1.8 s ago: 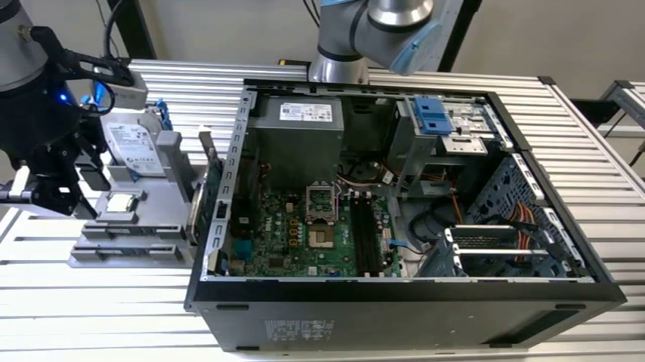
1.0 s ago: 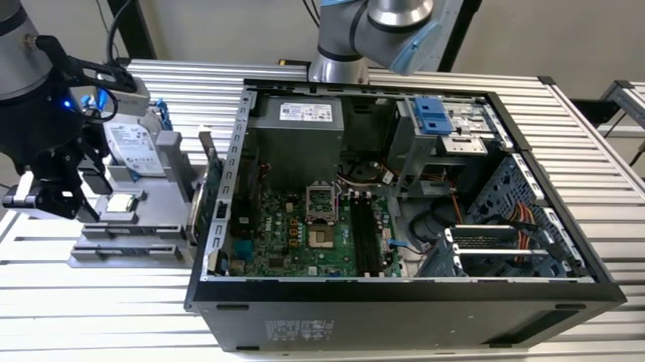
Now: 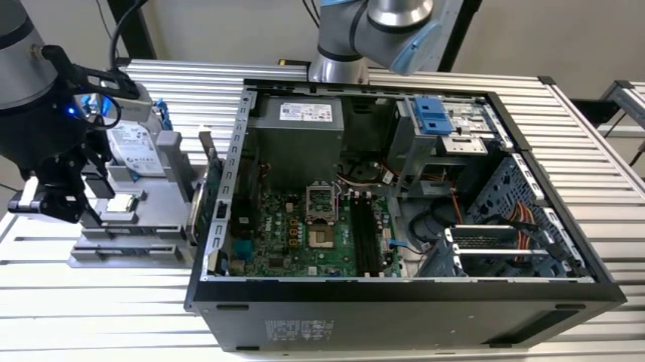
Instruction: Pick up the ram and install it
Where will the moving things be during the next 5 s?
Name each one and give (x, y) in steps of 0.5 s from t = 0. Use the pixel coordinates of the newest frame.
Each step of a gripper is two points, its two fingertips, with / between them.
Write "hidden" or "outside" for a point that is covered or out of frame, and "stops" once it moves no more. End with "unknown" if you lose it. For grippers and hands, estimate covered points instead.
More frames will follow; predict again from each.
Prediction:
gripper: (109, 177)/(81, 235) (109, 178)/(82, 236) (110, 180)/(83, 238) (111, 183)/(84, 240) (111, 185)/(84, 242) (112, 186)/(85, 243) (113, 188)/(87, 245) (114, 191)/(89, 247) (116, 194)/(90, 251) stops

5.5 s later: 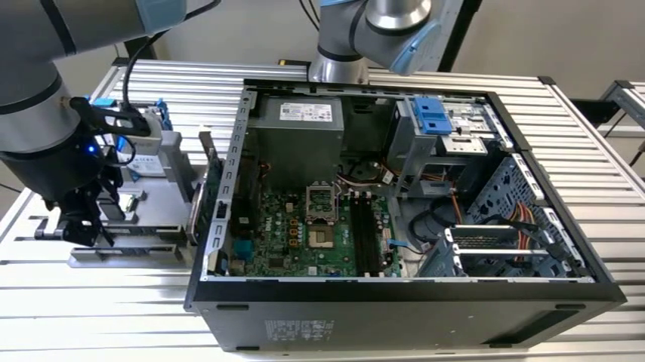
gripper: (119, 200)/(95, 256) (121, 202)/(96, 258) (122, 204)/(98, 259) (123, 206)/(99, 261) (124, 207)/(100, 262) (125, 209)/(101, 264) (126, 211)/(103, 265) (127, 213)/(104, 267) (128, 215)/(106, 269) stops

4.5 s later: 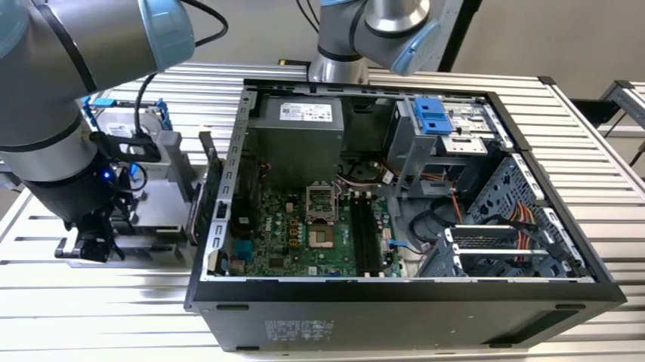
gripper: (130, 217)/(107, 271) (131, 218)/(108, 272) (132, 220)/(109, 274) (133, 222)/(110, 275) (134, 222)/(110, 276) (134, 223)/(111, 276) (135, 223)/(112, 276) (135, 223)/(112, 276) (135, 223)/(112, 276) (135, 223)/(112, 276) (127, 252)/(127, 252)

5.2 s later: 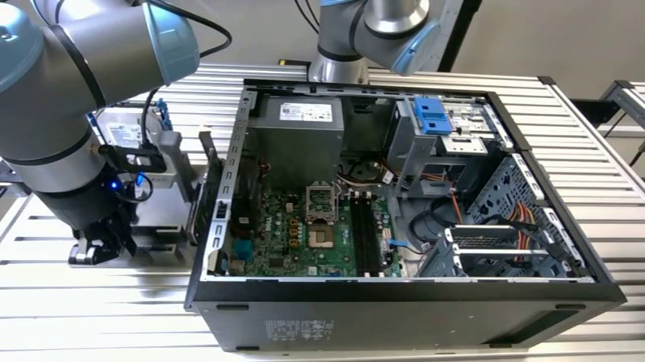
RAM stick: (126, 251) (126, 251) (126, 251) (125, 250) (124, 249) (123, 249) (122, 247) (121, 246) (119, 244) stops
gripper: (127, 252)/(127, 252) (127, 252)/(127, 252) (127, 252)/(127, 252) (127, 252)/(127, 252) (126, 250)/(126, 250) (125, 249)/(125, 249) (124, 247)/(124, 247) (123, 246)/(123, 246) (121, 243)/(121, 243) stops

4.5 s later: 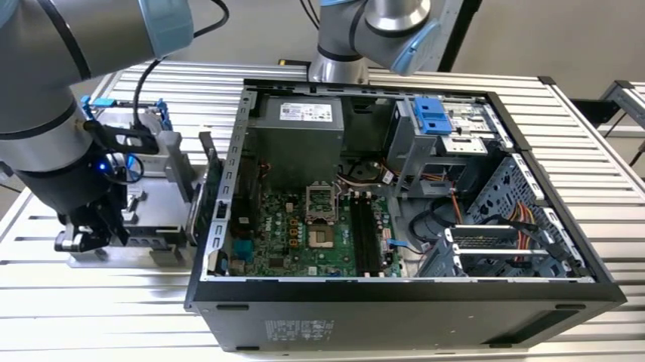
RAM stick: (118, 242) (117, 240) (115, 238) (114, 236) (114, 236) (113, 236) (113, 235) (112, 234) (111, 232) (109, 230) (108, 228)
gripper: (120, 242)/(120, 242) (118, 240)/(118, 240) (117, 239)/(117, 239) (116, 237)/(116, 237) (115, 235)/(115, 235) (114, 235)/(114, 235) (114, 234)/(114, 234) (114, 234)/(114, 234) (113, 232)/(113, 232) (111, 230)/(111, 230) (109, 227)/(109, 227)

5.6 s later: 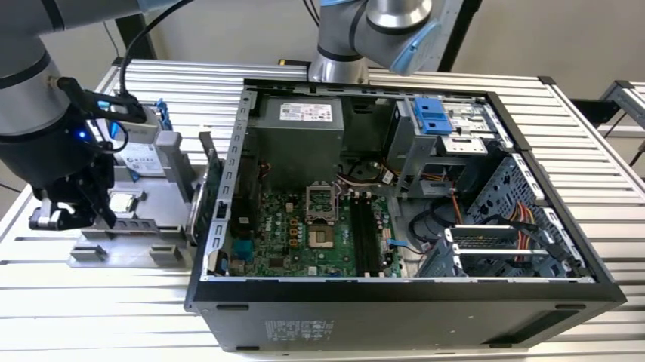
RAM stick: (106, 225) (104, 222) (102, 220) (100, 217) (98, 214) (96, 211) (94, 208) (92, 205) (90, 202) (87, 198) (85, 195)
gripper: (106, 224)/(106, 224) (105, 222)/(105, 222) (103, 219)/(103, 219) (101, 216)/(101, 216) (99, 214)/(99, 214) (96, 211)/(96, 211) (94, 207)/(94, 207) (92, 204)/(92, 204) (89, 201)/(89, 201) (87, 198)/(87, 198) (84, 195)/(84, 195)

